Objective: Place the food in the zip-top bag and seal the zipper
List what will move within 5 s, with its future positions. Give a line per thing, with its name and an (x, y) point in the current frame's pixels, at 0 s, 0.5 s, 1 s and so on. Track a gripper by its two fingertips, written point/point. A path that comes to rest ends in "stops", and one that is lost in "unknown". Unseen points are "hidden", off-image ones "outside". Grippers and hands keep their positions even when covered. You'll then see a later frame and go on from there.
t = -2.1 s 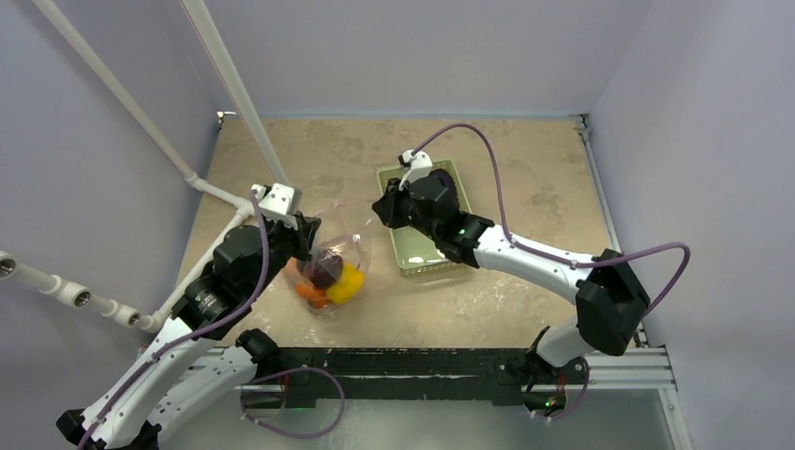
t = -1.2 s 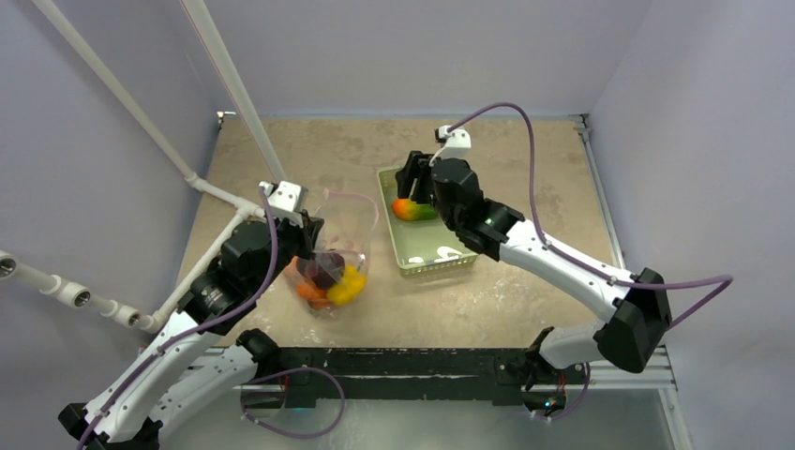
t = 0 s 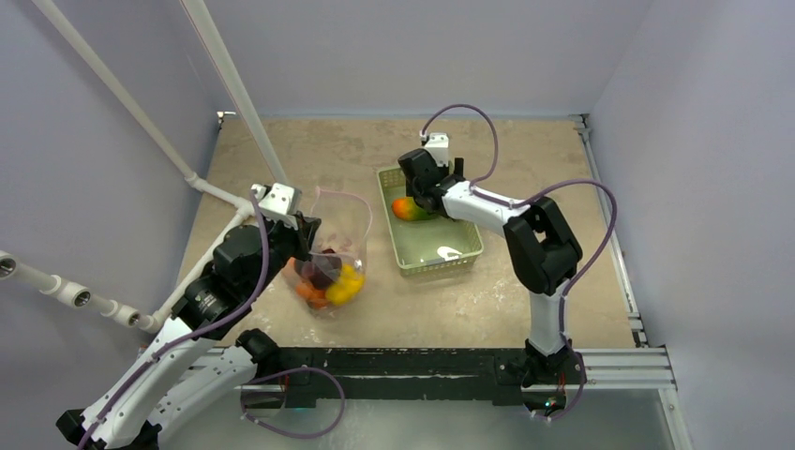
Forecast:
dark purple eggplant: hidden (445, 190) (445, 190) (431, 159) (419, 142) (398, 142) (370, 174) (345, 192) (329, 211) (331, 218) (333, 232)
robot's right gripper: (422, 182)/(454, 184) (423, 185)/(455, 185) (425, 184)/(454, 184) (423, 153)/(455, 156) (402, 133)/(434, 130) (383, 154)/(405, 135) (358, 189)/(371, 165) (337, 207)/(347, 183) (322, 225)/(335, 204) (320, 228)/(338, 212) (315, 243)/(342, 230)

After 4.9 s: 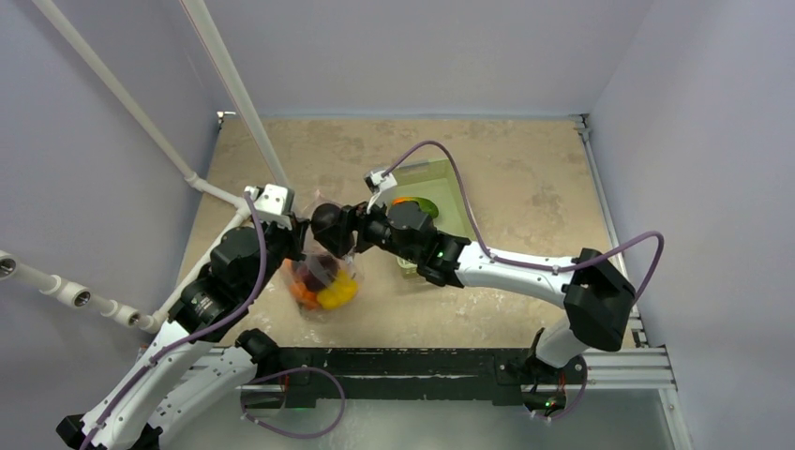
dark purple eggplant: (332, 230) (338, 243) (343, 251) (343, 252) (340, 257) (336, 250) stops
yellow pepper: (338, 290) (334, 291) (332, 292) (330, 292) (321, 294) (323, 292) stops
robot's right gripper: (316, 236)/(341, 224) (314, 232)/(345, 219) (336, 210)/(368, 203) (347, 225)/(366, 221) (358, 233)/(358, 233) (351, 218)/(351, 218) (349, 215)/(349, 215) (346, 225)/(346, 225) (352, 200)/(368, 197) (399, 172)/(432, 172) (407, 179)/(440, 179)

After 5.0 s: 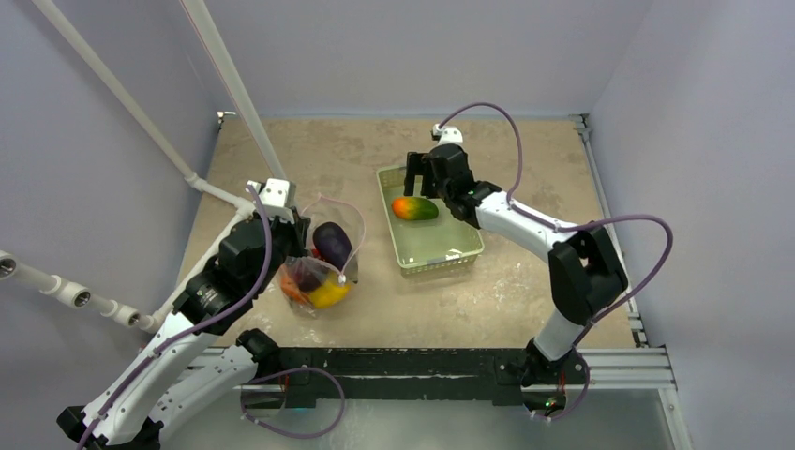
orange-green mango: (415, 209) (415, 209) (415, 209) (415, 209) (415, 209) (416, 210) (416, 206) (407, 187) (376, 190) (344, 214) (329, 224)
robot's right gripper: (406, 180)/(439, 180) (403, 192)/(433, 190) (398, 200)/(426, 197) (402, 202)/(431, 199) (396, 198)/(427, 194) (398, 210)/(428, 205) (406, 206)/(428, 203) (396, 182)/(420, 179) (365, 193)/(387, 182) (332, 223)/(351, 205) (321, 235)/(341, 218)

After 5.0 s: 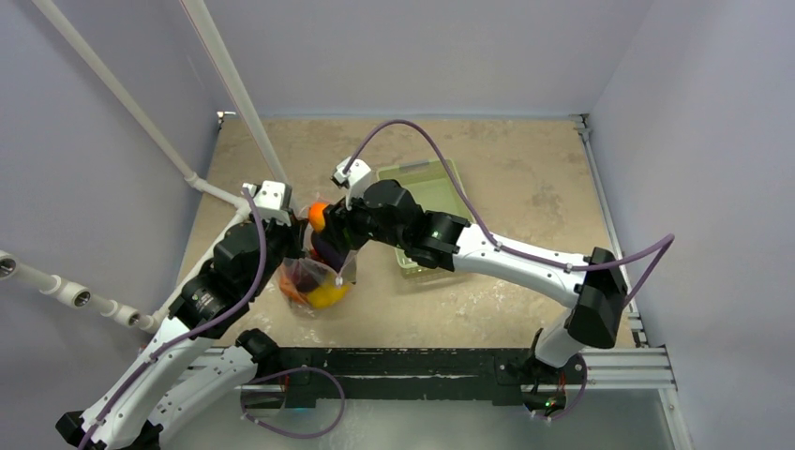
clear zip-top bag: (320, 255) (319, 256) (318, 256) (318, 256) (318, 256) (319, 256) (335, 241) (361, 250) (355, 242) stops
dark purple eggplant: (330, 245) (330, 247) (329, 247) (329, 247) (329, 247) (330, 247) (346, 232) (365, 244) (350, 231) stops
orange-green mango: (329, 224) (322, 231) (329, 248) (329, 252) (329, 252) (330, 252) (344, 239) (360, 254) (355, 243) (364, 255) (367, 261)
yellow pepper: (327, 291) (327, 291) (324, 292) (324, 292) (324, 292) (325, 292) (353, 277) (388, 275) (374, 269) (376, 264) (376, 261)
dark red fruit: (306, 275) (306, 276) (304, 278) (304, 278) (304, 278) (305, 278) (321, 261) (348, 270) (342, 257) stops
robot's left gripper: (307, 219)/(307, 219) (307, 219)/(307, 219) (307, 219)/(307, 219) (308, 219)/(308, 219) (308, 219)/(308, 219) (308, 220)/(308, 220) (291, 207)/(291, 207) (330, 236)/(330, 236) stops
robot's right gripper: (321, 235)/(341, 217) (311, 242)/(333, 224) (308, 238)/(340, 216) (334, 213)/(367, 201) (349, 230)/(368, 223) (355, 226)/(355, 226) (360, 195)/(360, 195) (354, 215)/(354, 215) (349, 205)/(349, 205) (353, 211)/(367, 200) (375, 237)/(390, 220)

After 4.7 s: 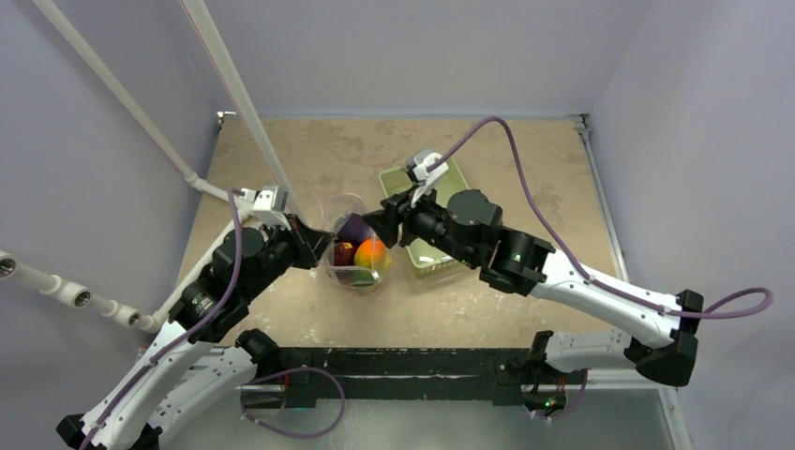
robot's right gripper: (363, 216)/(379, 204) (378, 252)/(392, 234) (368, 295)/(386, 275) (359, 286)/(380, 271) (362, 279)/(380, 264) (370, 278)/(388, 261) (370, 282)/(387, 263) (363, 289)/(379, 270) (363, 287)/(379, 267) (366, 273)/(384, 254) (363, 268)/(375, 254)

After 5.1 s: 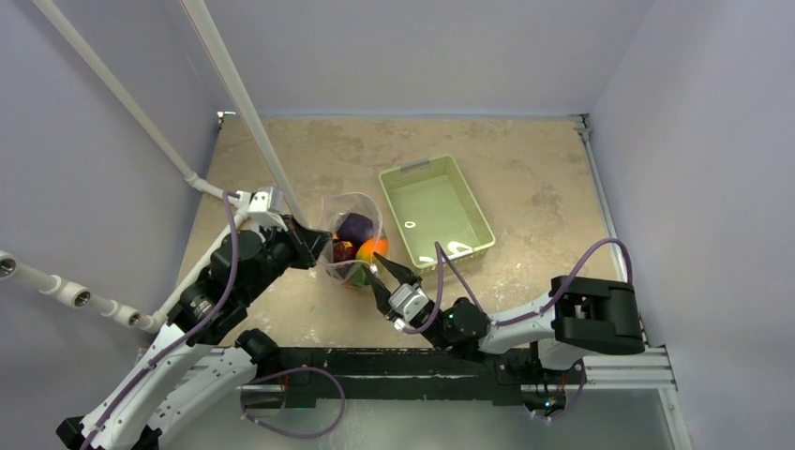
clear zip-top bag: (354, 241) (358, 252) (358, 270) (352, 300) (345, 330) (345, 340) (346, 344) (347, 341) stops
dark purple eggplant: (355, 230) (357, 251) (354, 275) (346, 304) (337, 334) (335, 342) (335, 344) (334, 344) (334, 343) (335, 342) (339, 337)
orange-green mango: (369, 260) (374, 264) (374, 277) (364, 302) (355, 326) (353, 337) (352, 341) (349, 335) (349, 334) (349, 332) (353, 326)
yellow pepper: (376, 261) (385, 280) (389, 299) (386, 320) (383, 341) (384, 348) (383, 348) (380, 341) (380, 340) (382, 339) (384, 332)
dark red fruit: (343, 252) (353, 275) (355, 300) (344, 325) (333, 351) (330, 359) (330, 360) (328, 356) (328, 355) (329, 355) (336, 352)
orange vegetable: hidden hidden (389, 315) (388, 336) (388, 357) (390, 361) (393, 359) (392, 357) (393, 357) (394, 356) (396, 350)
robot's left gripper: (330, 233)/(330, 233) (328, 234)/(328, 234) (293, 211)/(310, 213) (310, 204)/(330, 218) (343, 236)/(353, 266) (354, 274)/(353, 302) (352, 288)/(350, 310) (351, 291)/(350, 306) (349, 291)/(348, 304) (350, 295)/(350, 298) (350, 290)/(350, 291)
robot's right gripper: (364, 265)/(373, 255) (370, 258)/(370, 258) (388, 250)/(388, 250) (363, 274)/(363, 274) (345, 309)/(345, 309) (348, 325)/(348, 325) (346, 324)/(346, 324) (341, 311)/(341, 311) (341, 309)/(341, 309) (340, 308)/(340, 308) (348, 297)/(348, 297)

